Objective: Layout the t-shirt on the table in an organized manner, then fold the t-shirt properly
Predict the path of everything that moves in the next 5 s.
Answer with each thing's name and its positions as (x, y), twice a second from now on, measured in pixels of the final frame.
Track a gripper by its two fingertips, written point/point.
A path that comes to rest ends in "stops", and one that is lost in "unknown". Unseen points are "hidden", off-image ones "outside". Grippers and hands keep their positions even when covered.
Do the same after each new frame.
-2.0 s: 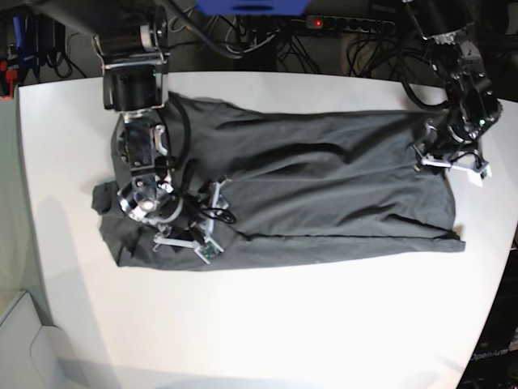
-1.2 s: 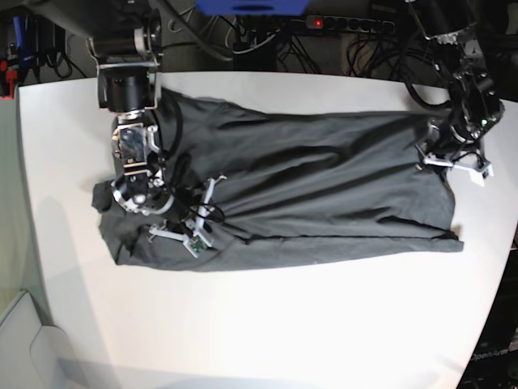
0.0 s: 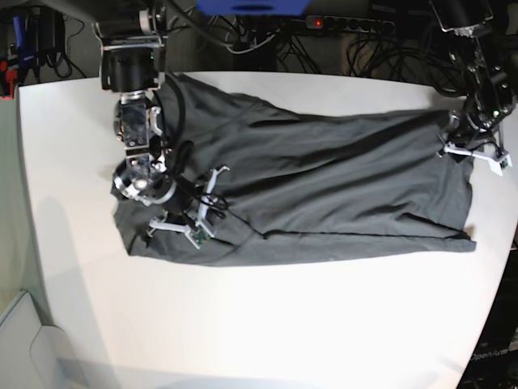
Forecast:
robot's right gripper: (224, 217)/(214, 225) (239, 212)/(214, 231) (241, 216)/(216, 235) (236, 230)/(227, 237) (238, 220)/(225, 230) (245, 210)/(219, 230) (237, 221)/(211, 237) (232, 225)/(213, 237) (225, 261)/(221, 264) (220, 338)/(214, 339) (214, 302)/(191, 308)

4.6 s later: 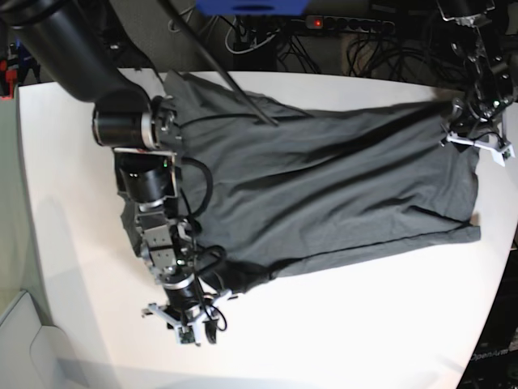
dark grey t-shirt: (285, 182) (285, 181) (286, 180) (285, 174) (282, 158) (286, 158) (290, 159) (290, 159) (290, 159) (288, 163) (288, 164)
robot's left gripper: (472, 128)/(455, 140) (475, 138)/(458, 151) (482, 168)/(450, 191) (454, 175)/(423, 198) (465, 164)/(434, 185) (451, 193)/(421, 213) (420, 203)/(420, 203) (422, 200)/(422, 200) (422, 201)/(422, 201) (423, 199)/(423, 199) (424, 196)/(424, 196)
robot's right gripper: (214, 341)/(204, 342) (212, 294)/(188, 301) (223, 201)/(197, 216) (180, 166)/(163, 174) (171, 110)/(157, 118) (159, 186)/(142, 194) (201, 201)/(174, 215) (221, 191)/(196, 206) (214, 204)/(205, 209) (203, 288)/(199, 290) (193, 319)/(175, 326)

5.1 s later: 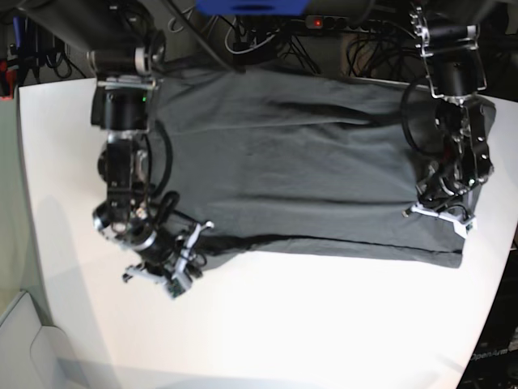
dark grey t-shirt: (288, 164) (288, 165) (287, 166) (287, 166) (289, 168) (294, 172) (298, 175) stops
robot's left gripper: (425, 196)/(425, 196) (425, 196)/(425, 196) (425, 196)/(425, 196) (426, 219)/(426, 219) (422, 205)/(422, 205) (433, 186)/(433, 186) (443, 205)/(443, 205) (457, 268)/(457, 268) (428, 266)/(428, 266) (407, 264)/(407, 264) (380, 250)/(380, 250)
robot's right gripper: (201, 281)/(193, 286) (236, 236)/(234, 238) (192, 322)/(189, 323) (208, 270)/(205, 272) (257, 203)/(254, 205) (244, 185)/(242, 187) (246, 224)/(244, 226) (183, 309)/(180, 310) (227, 217)/(224, 218) (225, 209)/(223, 211) (224, 198)/(222, 200)

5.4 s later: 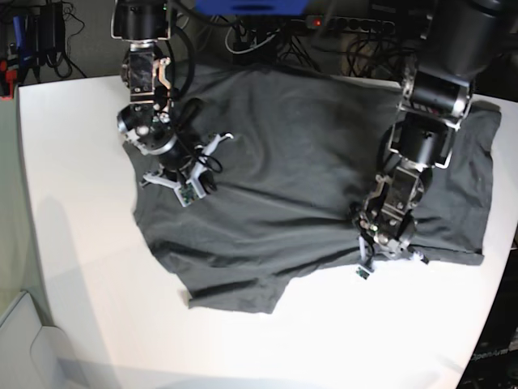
dark grey t-shirt: (299, 177) (299, 177) (298, 177) (298, 177) (298, 177) (298, 178) (290, 190) (284, 202) (278, 205) stops
robot's left gripper: (382, 231)/(381, 231) (386, 210)/(386, 210) (384, 245)/(384, 245) (445, 293)/(445, 293) (441, 199)/(441, 199) (441, 163)/(440, 163) (433, 200)/(433, 200) (418, 234)/(417, 234) (461, 201)/(440, 197) (503, 175)/(457, 163) (502, 170)/(458, 161)
robot's right gripper: (215, 189)/(212, 190) (214, 183)/(211, 184) (213, 171)/(210, 173) (210, 169)/(208, 171) (198, 171)/(195, 173) (200, 165)/(198, 166) (189, 223)/(187, 225) (161, 259)/(159, 261) (156, 195)/(144, 203) (141, 160)/(116, 173) (145, 149)/(120, 161)

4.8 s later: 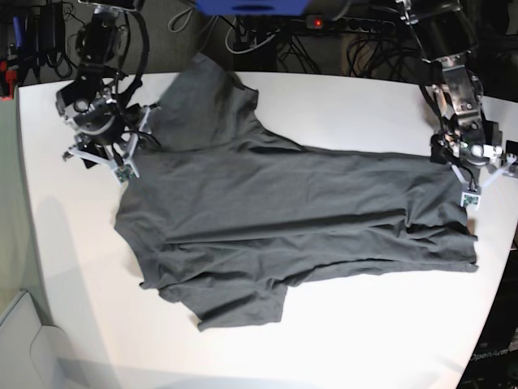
dark grey t-shirt: (275, 205) (275, 205) (275, 206) (274, 207) (272, 207) (271, 208) (270, 208) (280, 235) (283, 306) (283, 332) (267, 316)
robot's left gripper: (498, 165)/(454, 156) (503, 174)/(460, 166) (498, 181)/(455, 174) (485, 195)/(444, 189) (451, 197)/(426, 200) (439, 193)/(422, 196) (429, 190)/(427, 190) (461, 225)/(458, 225) (516, 326)/(515, 326) outside (497, 343)/(495, 343)
robot's right gripper: (142, 149)/(118, 162) (151, 144)/(127, 157) (164, 153)/(142, 163) (162, 160)/(151, 165) (159, 161)/(148, 166) (158, 163)/(147, 168) (149, 164)/(147, 166) (117, 234)/(115, 235) (60, 339)/(57, 340) outside outside

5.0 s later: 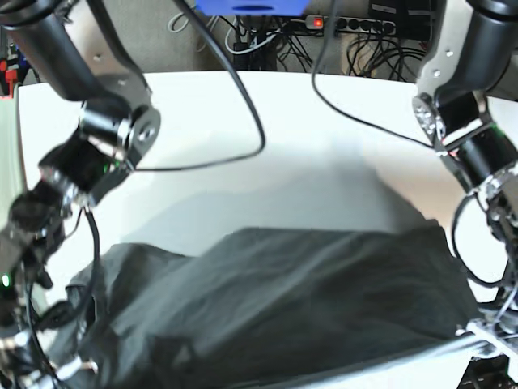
dark grey t-shirt: (267, 316) (266, 337) (248, 352) (252, 320) (253, 304) (249, 338) (320, 384) (264, 299) (244, 264) (247, 256) (250, 251)
robot's left gripper: (497, 343)/(495, 343) outside (446, 347)/(444, 347) (495, 347)/(493, 347) (488, 361)/(485, 361) outside outside (429, 321)/(427, 322) (424, 262)/(422, 262) (416, 210)/(414, 210) (443, 189)/(413, 188)
robot's right gripper: outside outside (62, 356)/(59, 356) (40, 338)/(37, 339) outside outside outside (89, 286)/(86, 287) (114, 213)/(111, 214) (121, 171)/(118, 172) (126, 159)/(104, 168)

